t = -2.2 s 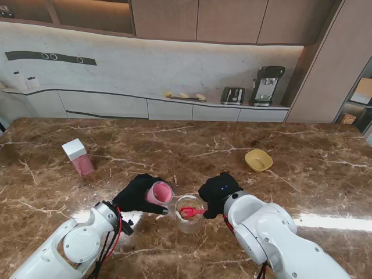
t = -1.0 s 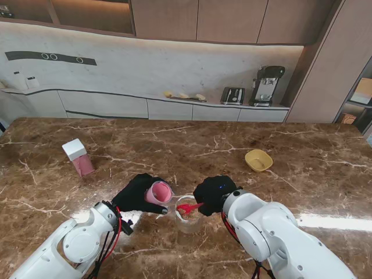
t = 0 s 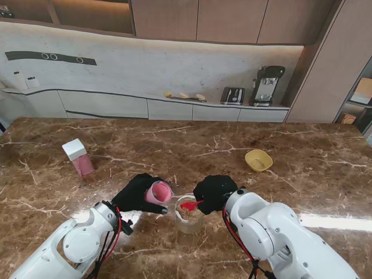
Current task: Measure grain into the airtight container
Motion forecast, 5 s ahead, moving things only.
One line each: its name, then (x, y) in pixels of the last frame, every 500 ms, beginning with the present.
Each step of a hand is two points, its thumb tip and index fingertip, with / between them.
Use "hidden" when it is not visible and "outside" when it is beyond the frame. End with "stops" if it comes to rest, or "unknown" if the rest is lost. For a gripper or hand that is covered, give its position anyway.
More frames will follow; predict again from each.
right robot hand: (199, 206)/(199, 198) (202, 207)/(199, 196) (200, 212)/(197, 199) (198, 217)/(195, 203) (197, 219)/(194, 207) (197, 218)/(195, 206) (198, 216)/(196, 205) (200, 214)/(198, 204) (202, 212)/(201, 203) (205, 210)/(204, 200) (206, 205)/(205, 195)

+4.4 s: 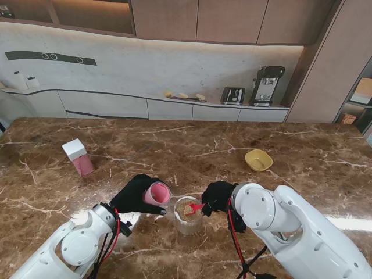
red measuring spoon: (199, 206) (199, 201) (198, 195) (193, 191) (185, 192) (180, 195) (177, 198) (177, 199) (177, 197) (174, 196) (173, 194)
right robot hand: (205, 210)/(204, 201) (206, 205)/(205, 196) (206, 201)/(206, 191) (200, 196)/(200, 186) (192, 197)/(193, 187) (186, 201)/(188, 190) (181, 203)/(185, 193) (182, 202)/(185, 194) (185, 204)/(187, 194) (185, 202)/(183, 192) (185, 201)/(180, 190)

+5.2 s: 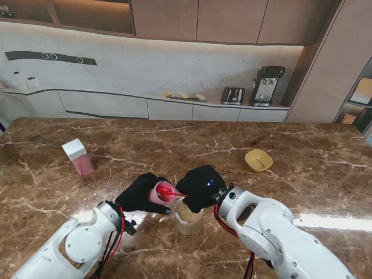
red measuring spoon: (173, 193) (173, 191) (178, 189) (180, 189) (181, 189) (183, 190) (192, 192) (201, 199) (201, 206) (201, 207) (196, 208)
left robot hand: (169, 212)/(168, 181) (169, 212)/(168, 181) (168, 211)/(167, 181) (168, 211)/(166, 180) (168, 211)/(166, 180) (167, 210)/(165, 179) (165, 210)/(162, 179) stops
right robot hand: (185, 200)/(180, 188) (186, 197)/(180, 185) (191, 198)/(188, 186) (192, 198)/(189, 186) (193, 198)/(190, 186) (195, 198)/(193, 186) (203, 200)/(202, 188) (210, 205)/(209, 195) (209, 211)/(207, 201) (207, 209)/(205, 199) (204, 211)/(201, 201)

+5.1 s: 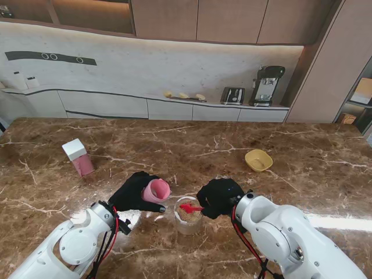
red measuring spoon: (195, 209) (192, 206) (194, 205) (195, 210) (194, 212) (195, 213) (195, 213) (196, 211) (198, 208) (200, 206) (201, 202)
right robot hand: (203, 212)/(201, 202) (200, 208)/(197, 198) (202, 206)/(198, 195) (204, 214)/(199, 203) (202, 216)/(198, 206) (200, 216)/(199, 206) (201, 216)/(200, 206) (203, 213)/(203, 203) (206, 210)/(206, 201) (208, 208)/(209, 199) (210, 205)/(211, 196)

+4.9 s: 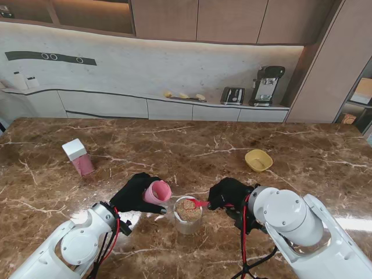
red measuring spoon: (202, 203) (199, 196) (191, 192) (183, 192) (177, 195) (173, 195) (171, 191) (169, 198) (168, 196) (172, 190) (177, 184)
right robot hand: (210, 206)/(211, 198) (208, 199)/(210, 189) (201, 195)/(202, 186) (193, 195)/(194, 186) (185, 198)/(186, 188) (181, 198)/(178, 186) (180, 195)/(174, 181) (176, 202)/(168, 188) (174, 200)/(167, 185) (181, 194)/(175, 180) (189, 188)/(184, 174)

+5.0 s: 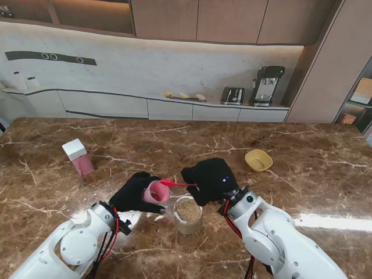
pink cylindrical container: (156, 192) (155, 191) (154, 188) (155, 185) stops
red measuring spoon: (177, 184) (197, 172) (231, 153) (256, 145) (265, 151) (264, 157) (262, 161) stops
left robot hand: (163, 211)/(162, 180) (162, 209)/(162, 180) (162, 206)/(162, 177) (164, 202)/(164, 174) stops
right robot hand: (189, 188)/(184, 174) (209, 179)/(208, 166) (240, 160)/(242, 151) (262, 152)/(266, 145) (268, 155)/(272, 150) (267, 160)/(271, 156) (266, 164)/(270, 158) (268, 165)/(269, 157) (271, 166)/(268, 156) (275, 166)/(269, 156) (278, 167)/(270, 154)

